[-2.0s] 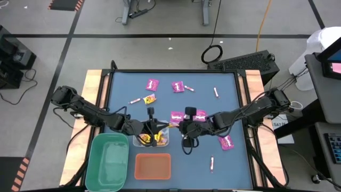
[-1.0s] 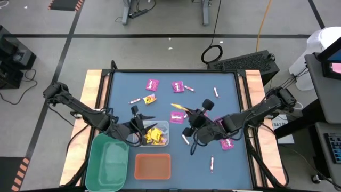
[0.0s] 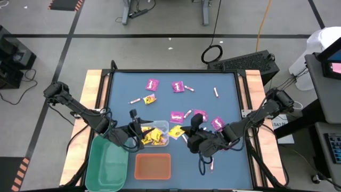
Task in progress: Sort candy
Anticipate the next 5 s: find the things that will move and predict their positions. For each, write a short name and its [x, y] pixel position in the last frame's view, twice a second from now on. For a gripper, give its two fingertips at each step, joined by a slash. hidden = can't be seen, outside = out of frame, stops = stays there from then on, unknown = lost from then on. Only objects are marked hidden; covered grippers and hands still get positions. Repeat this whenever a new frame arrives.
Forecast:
yellow candy packet: [176, 132] [177, 134] [176, 129] [171, 131] [167, 132] [161, 132] [158, 132] [155, 134] stops
robot's left gripper: [154, 122]/[155, 128] [154, 122]/[155, 128] [153, 122]/[155, 128] [153, 122]/[155, 128] [153, 122]/[155, 128] [153, 122]/[155, 128] [153, 122]/[155, 128] [153, 122]/[154, 128] [152, 96]/[156, 101] [152, 93]/[154, 98] [149, 100]/[151, 104]
robot's right gripper: [181, 128]/[181, 128] [180, 129]/[180, 129] [179, 124]/[179, 124] [179, 120]/[179, 120] [172, 127]/[172, 127] [162, 128]/[162, 128] [161, 128]/[162, 125] [167, 127]/[169, 120] [178, 117]/[178, 112] [179, 110]/[179, 105] [177, 114]/[176, 110]

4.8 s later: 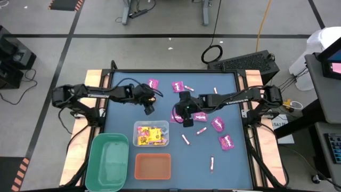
yellow and pink candy packet: [150, 99] [150, 99] hidden hidden [158, 97] [161, 104] [160, 120] [154, 129] [154, 126] stops
robot's left gripper: [151, 99]/[153, 103] [147, 101]/[149, 105] [146, 101]/[148, 105] [148, 104]/[148, 104] [153, 101]/[153, 101] [160, 105]/[160, 105] [155, 126]/[155, 126] [150, 130]/[150, 130] [150, 128]/[150, 128] stops
robot's right gripper: [176, 113]/[176, 109] [177, 115]/[176, 110] [177, 115]/[177, 110] [177, 115]/[177, 110] [175, 114]/[175, 110] [171, 116]/[172, 111] [178, 129]/[178, 124] [180, 142]/[179, 136] [181, 145]/[181, 140] stops

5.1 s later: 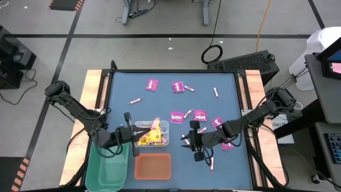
yellow and pink candy packet: [156, 125] [157, 127] [156, 130] [156, 132] stops
pink candy packet: [200, 115] [200, 115] [200, 115] [200, 115] [200, 115] [200, 115] [200, 115] [200, 115] [197, 118] [193, 121] [189, 125]
robot's left gripper: [152, 129]/[152, 129] [153, 130]/[153, 130] [151, 131]/[151, 131] [150, 132]/[150, 135] [153, 127]/[154, 132] [154, 128]/[154, 133] [156, 128]/[156, 134] [156, 128]/[156, 134] [157, 128]/[156, 134] [158, 128]/[158, 133] [164, 126]/[164, 132]
robot's right gripper: [181, 145]/[181, 140] [184, 146]/[183, 140] [185, 147]/[184, 141] [185, 144]/[185, 139] [186, 132]/[187, 127] [200, 124]/[202, 117] [203, 123]/[204, 116] [206, 121]/[207, 115] [205, 119]/[205, 117] [201, 120]/[201, 120] [194, 123]/[194, 123]

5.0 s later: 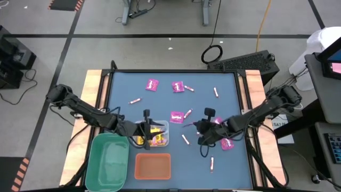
pink candy packet: [189, 125] [187, 122] [186, 119] [186, 118] [185, 118] [180, 118] [165, 116] [149, 123] [145, 125] [144, 126] [139, 132]
robot's left gripper: [164, 126]/[164, 132] [171, 118]/[172, 124] [177, 115]/[179, 127] [182, 118]/[183, 128] [183, 120]/[183, 121] [180, 119]/[180, 119] [163, 117]/[163, 118] [145, 125]/[145, 126] [140, 130]/[140, 130] [139, 130]/[139, 130] [138, 132]/[138, 132]
robot's right gripper: [194, 123]/[194, 123] [191, 118]/[191, 118] [190, 115]/[190, 115] [190, 115]/[190, 115] [190, 115]/[190, 115] [189, 120]/[190, 118] [191, 124]/[193, 121] [193, 124]/[194, 120] [190, 125]/[191, 121] stops

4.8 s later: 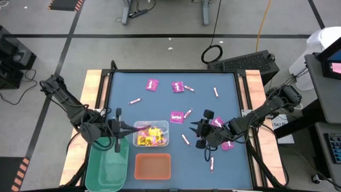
pink candy packet: [143, 128] [133, 138] [124, 144] [120, 147] [120, 151] stops
robot's left gripper: [139, 130]/[139, 131] [133, 141]/[133, 141] [121, 144]/[121, 144] [119, 144]/[119, 145] [121, 142]/[120, 147] [131, 136]/[131, 142] [141, 118]/[143, 125] [153, 124]/[154, 130] [155, 124]/[156, 130] stops
robot's right gripper: [190, 127]/[191, 123] [190, 127]/[191, 123] [190, 127]/[191, 123] [191, 127]/[192, 123] [191, 129]/[192, 125] [186, 127]/[187, 122] [182, 126]/[183, 121] [180, 124]/[182, 116] [182, 120]/[182, 119] [183, 117]/[183, 117] [183, 116]/[184, 114]

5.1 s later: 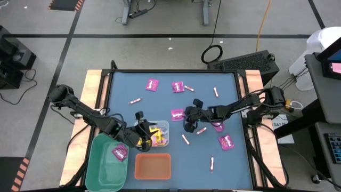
pink candy packet: [177, 115] [177, 116] [176, 118] [175, 119] [179, 123] [186, 121] [188, 119] [184, 120] [183, 120] [183, 123] [183, 124]
robot's left gripper: [157, 124]/[158, 130] [157, 125]/[158, 131] [157, 125]/[158, 131] [157, 125]/[158, 131] [157, 125]/[158, 131] [158, 125]/[159, 131] [159, 121]/[161, 127] [174, 125]/[175, 135] [171, 114]/[176, 126] [173, 113]/[176, 123] [176, 119]/[177, 129]
robot's right gripper: [183, 116]/[184, 113] [182, 119]/[185, 112] [182, 119]/[182, 118] [180, 119]/[180, 119] [182, 122]/[182, 122] [191, 122]/[191, 122] [192, 121]/[192, 121] [189, 123]/[189, 123] [188, 123]/[188, 123] [189, 126]/[189, 126] [188, 129]/[188, 129]

